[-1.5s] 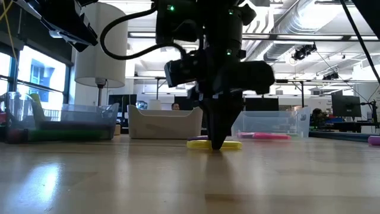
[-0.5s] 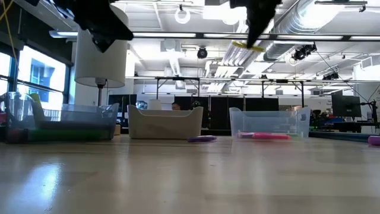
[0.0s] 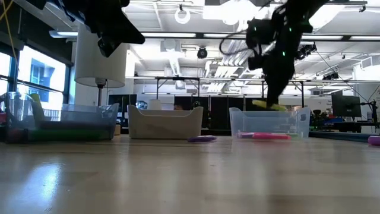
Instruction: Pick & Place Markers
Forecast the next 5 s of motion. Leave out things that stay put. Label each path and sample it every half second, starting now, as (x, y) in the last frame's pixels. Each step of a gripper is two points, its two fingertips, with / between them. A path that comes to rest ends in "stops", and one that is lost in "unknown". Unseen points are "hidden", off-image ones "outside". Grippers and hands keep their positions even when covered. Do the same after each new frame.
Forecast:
yellow highlighter: (270, 106) (273, 117) (276, 128) (278, 132) stops
slim purple highlighter: (202, 139) (202, 139) (202, 139) (202, 139) (202, 139) (205, 139) (217, 141) (205, 114) (221, 97) (236, 81) (273, 113)
robot's left gripper: (145, 39)/(145, 39) (145, 40)/(145, 40) (144, 40)/(144, 39) (136, 48)/(136, 48) (133, 49)/(133, 49) (131, 52)/(131, 52) (131, 52)/(131, 52) (131, 52)/(131, 52) (131, 52)/(131, 52) (131, 52)/(131, 52) (135, 55)/(135, 55)
robot's right gripper: (266, 104)/(267, 104) (272, 122)/(273, 120) (247, 95)/(246, 95) (216, 116)/(212, 114) (206, 136)/(201, 133) (213, 144)/(209, 142) (226, 155)/(225, 154) (214, 125)/(213, 126) (220, 69)/(220, 70) (236, 78)/(236, 78) (264, 109)/(264, 109)

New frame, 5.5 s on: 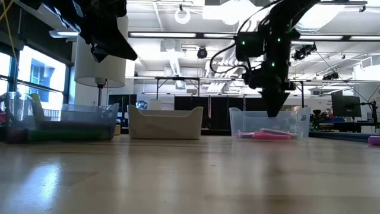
robot's left gripper: (137, 56)/(137, 56) (137, 56)/(137, 56) (137, 57)/(137, 57) (138, 65)/(138, 65) (138, 67)/(138, 67) stops
robot's right gripper: (271, 120)/(273, 120) (303, 86)/(306, 86) (354, 95)/(355, 95) outside (374, 142)/(379, 137) outside (365, 118)/(367, 118) outside outside outside outside

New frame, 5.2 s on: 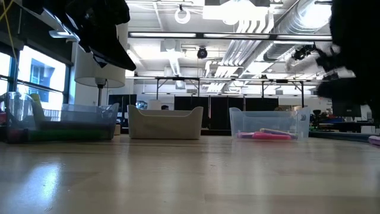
thick pinkish-purple marker: (376, 141) (377, 141) (377, 141) (376, 142) (375, 142) (314, 116) (214, 71) (143, 51) (79, 69) (68, 115) (68, 115)
robot's left gripper: (135, 67)/(135, 67) (136, 67)/(136, 67) (136, 67)/(136, 67) (136, 67)/(136, 67) (136, 67)/(136, 67) (136, 67)/(136, 67) (129, 60)/(129, 60) (107, 3)/(107, 2) outside outside (89, 9)/(89, 9)
robot's right gripper: outside (340, 84)/(340, 83) (372, 98)/(352, 99) outside/(377, 131) outside/(378, 151) (366, 148)/(357, 147) (206, 73)/(205, 74) (150, 33)/(152, 36) (79, 51)/(83, 54) (77, 71)/(87, 81) (113, 81)/(120, 88)

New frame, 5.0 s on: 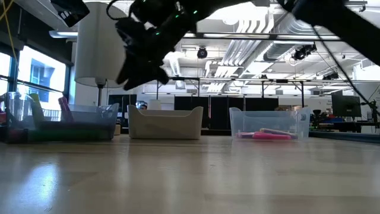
robot's left gripper: (89, 9)/(89, 9) (106, 37)/(106, 37) (100, 60)/(100, 60) (83, 37)/(83, 37) (90, 50)/(90, 50) stops
robot's right gripper: (113, 81)/(120, 88) (184, 64)/(185, 65) (240, 51)/(240, 51) (241, 49)/(241, 49) (241, 50)/(241, 50) (266, 71)/(266, 71) (286, 49)/(286, 49) (312, 43)/(312, 43) (323, 59)/(323, 59) (322, 55)/(322, 55) (322, 55)/(322, 55)

